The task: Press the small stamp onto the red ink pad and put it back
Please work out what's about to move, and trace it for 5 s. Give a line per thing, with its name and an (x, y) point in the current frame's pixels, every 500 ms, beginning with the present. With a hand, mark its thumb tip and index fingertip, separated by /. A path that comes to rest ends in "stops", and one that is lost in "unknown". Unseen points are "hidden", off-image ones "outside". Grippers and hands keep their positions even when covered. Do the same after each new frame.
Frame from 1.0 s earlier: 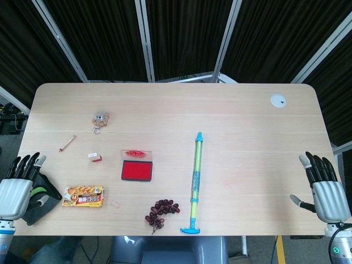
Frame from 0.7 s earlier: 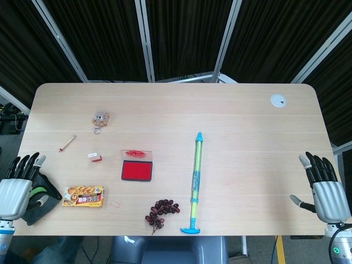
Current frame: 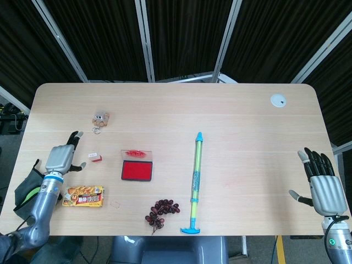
small white and red stamp: (95, 157) (95, 157) (95, 157) (95, 159) (102, 157) (125, 172) (130, 173) (131, 170) (133, 171) (131, 169) (115, 157)
left robot hand: (85, 163)/(83, 133) (95, 157)/(95, 145) (97, 160)/(96, 149) (97, 160)/(95, 154) (104, 158)/(102, 152) (126, 173)/(128, 166) (132, 175)/(134, 168) (133, 172)/(135, 166) (136, 173)/(138, 167) (134, 170)/(135, 163) (117, 158)/(117, 151)
right robot hand: (289, 191)/(299, 151) (296, 191)/(306, 152) (299, 193)/(310, 153) stops

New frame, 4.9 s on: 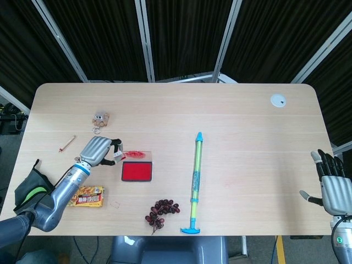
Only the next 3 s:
small white and red stamp: (119, 156) (98, 160) (106, 162) stops
left robot hand: (121, 157)/(122, 150) (100, 160)/(100, 153) (105, 162)/(105, 156) (106, 164)/(108, 154) (93, 156)/(96, 138) (54, 181)/(46, 142) (50, 185)/(42, 146)

